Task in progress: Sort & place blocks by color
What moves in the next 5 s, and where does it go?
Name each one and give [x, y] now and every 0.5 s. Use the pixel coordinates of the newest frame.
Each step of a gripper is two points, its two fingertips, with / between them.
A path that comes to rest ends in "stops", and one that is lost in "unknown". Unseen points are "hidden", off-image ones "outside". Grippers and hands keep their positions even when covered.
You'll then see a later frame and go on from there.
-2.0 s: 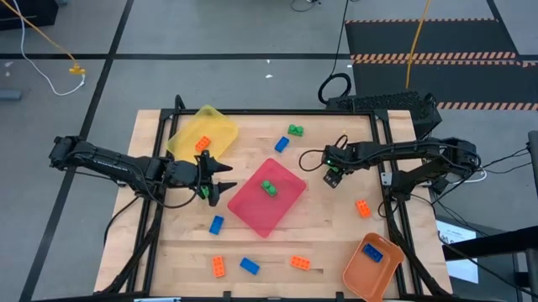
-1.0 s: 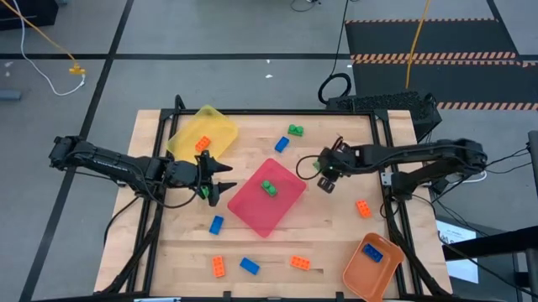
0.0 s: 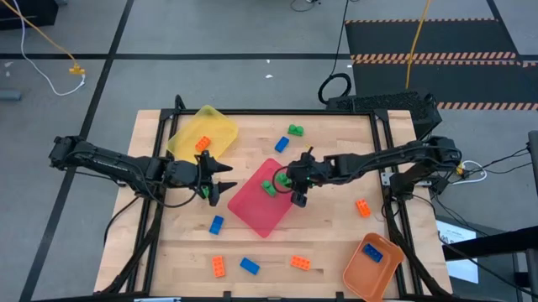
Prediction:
green block: [283, 180] [286, 186] [288, 193] stops
robot's left gripper: [233, 169]/[237, 183] [233, 169]/[237, 183] [233, 170]/[237, 184] [224, 183]/[229, 194] [204, 185]/[214, 195] [194, 188]/[205, 198] [194, 184]/[206, 193] [197, 185]/[208, 194] stops
robot's right gripper: [285, 184]/[286, 179] [285, 184]/[286, 178] [284, 187]/[288, 173] [274, 175]/[277, 160] [274, 176]/[277, 160] stops

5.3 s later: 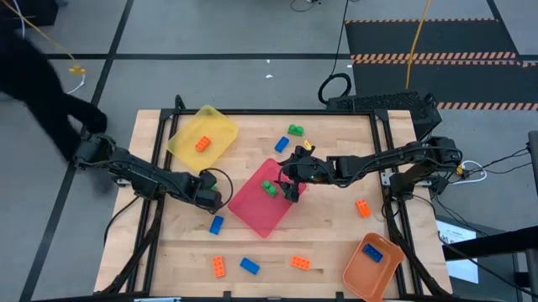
blue block: [216, 225] [216, 225] [216, 225] [216, 225] [216, 225] [216, 225] hidden hidden hidden [242, 175] [260, 182]
robot's left gripper: [206, 190]/[211, 195] [214, 191]/[219, 197] [235, 184]/[238, 192] [248, 197]/[250, 207] [242, 195]/[244, 208] [215, 210]/[224, 220] [210, 220]/[221, 228] [211, 221]/[220, 229] [200, 196]/[205, 201] [227, 174]/[230, 180] [265, 182]/[266, 190]
robot's right gripper: [274, 180]/[277, 164] [274, 180]/[278, 165] [275, 180]/[278, 165] [287, 177]/[291, 162] [292, 179]/[296, 164] [290, 174]/[293, 159] [292, 171]/[295, 155] [294, 171]/[297, 154] [300, 173]/[303, 157] [317, 183]/[319, 167] [303, 190]/[303, 172]

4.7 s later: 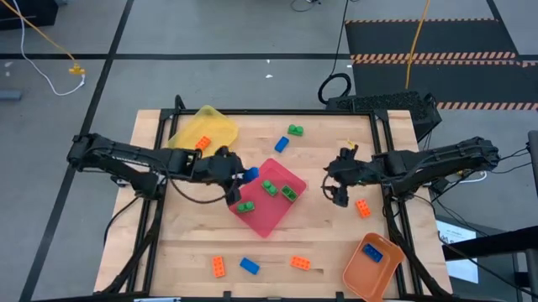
blue block: [250, 175] [268, 187] [273, 194] [272, 197] [272, 197] [281, 196] [308, 208] [330, 230] [344, 251] [358, 273] [364, 282]
robot's left gripper: [247, 172]/[249, 180] [268, 187]/[268, 195] [271, 191]/[270, 198] [270, 193]/[270, 200] [270, 193]/[270, 201] [267, 189]/[267, 198] [262, 183]/[262, 194] [261, 184]/[261, 193] [257, 184]/[257, 193] [256, 191]/[255, 200] [249, 211]/[247, 221]
robot's right gripper: [321, 186]/[324, 170] [295, 198]/[291, 182] [281, 200]/[277, 186] [274, 202]/[270, 190] [273, 196]/[272, 192] [282, 198]/[280, 195] [311, 206]/[310, 201] [341, 237]/[339, 232] [371, 257]/[369, 253] [372, 256]/[371, 244] [362, 259]/[359, 244]

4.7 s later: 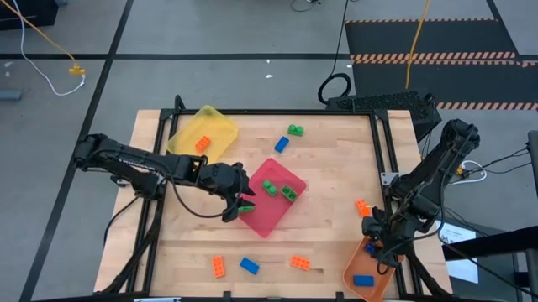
orange block: [363, 208] [363, 208] [363, 208] [363, 208] [363, 208] hidden hidden [320, 206] [297, 195] [282, 195] [274, 197]
robot's left gripper: [255, 195]/[254, 205] [245, 218]/[243, 228] [230, 202]/[232, 211] [234, 184]/[237, 193] [234, 181]/[237, 190] [234, 180]/[237, 190] [235, 178]/[237, 187] [254, 179]/[253, 189] [268, 187]/[265, 198] [275, 179]/[271, 199] [277, 189]/[272, 207]
robot's right gripper: [373, 258]/[371, 244] [347, 253]/[343, 237] [341, 203]/[346, 192] [362, 204]/[370, 193] [357, 213]/[368, 202] [358, 216]/[368, 206] [360, 214]/[364, 209] [330, 216]/[331, 210] [294, 199]/[294, 192] [281, 205]/[279, 198] [273, 204]/[271, 198]

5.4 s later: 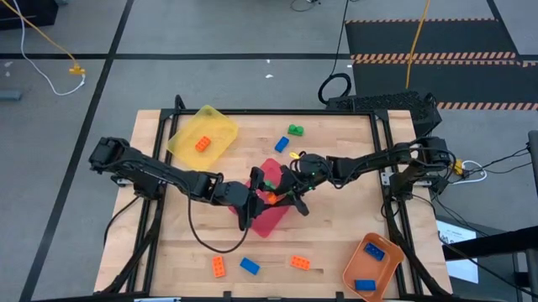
green block: [269, 188] [269, 188] [269, 188] [273, 177] [273, 177] [273, 177] [273, 177] [273, 177] [273, 177] hidden [273, 177]
orange block: [272, 198] [272, 200] [266, 199] hidden [258, 197] [259, 198] hidden hidden hidden hidden hidden
robot's left gripper: [277, 190]/[273, 204] [275, 196]/[272, 203] [273, 194]/[271, 199] [272, 189]/[270, 194] [255, 194]/[252, 202] [253, 180]/[250, 196] [262, 188]/[259, 200] [262, 191]/[258, 202] [261, 190]/[257, 201] [269, 188]/[267, 195] [265, 149]/[266, 156]
robot's right gripper: [272, 206]/[270, 199] [272, 207]/[269, 200] [271, 204]/[270, 202] [270, 204]/[270, 204] [271, 203]/[269, 198] [280, 197]/[277, 188] [318, 198]/[314, 188] [323, 191]/[320, 181] stops

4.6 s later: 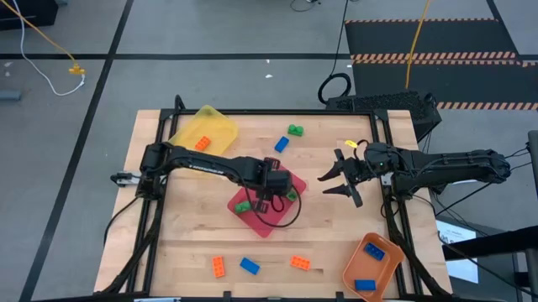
orange block: hidden hidden [222, 119] [219, 132] [217, 139] [217, 139] hidden [217, 139] stops
robot's left gripper: [273, 183]/[271, 191] [260, 142]/[261, 149] [227, 111]/[230, 117] [219, 125]/[223, 131] [211, 120]/[221, 132] [236, 123]/[246, 138] [253, 159]/[258, 177] [263, 156]/[265, 169] [253, 142]/[256, 153] [251, 149]/[253, 159] [252, 158]/[254, 169]
robot's right gripper: [323, 191]/[320, 181] [323, 191]/[320, 181] [324, 193]/[321, 183] [324, 195]/[321, 185] [322, 192]/[319, 182] [319, 181]/[318, 170] [311, 175]/[311, 165] [302, 157]/[305, 148] [293, 142]/[297, 132] [294, 132]/[299, 122] [294, 139]/[297, 130]

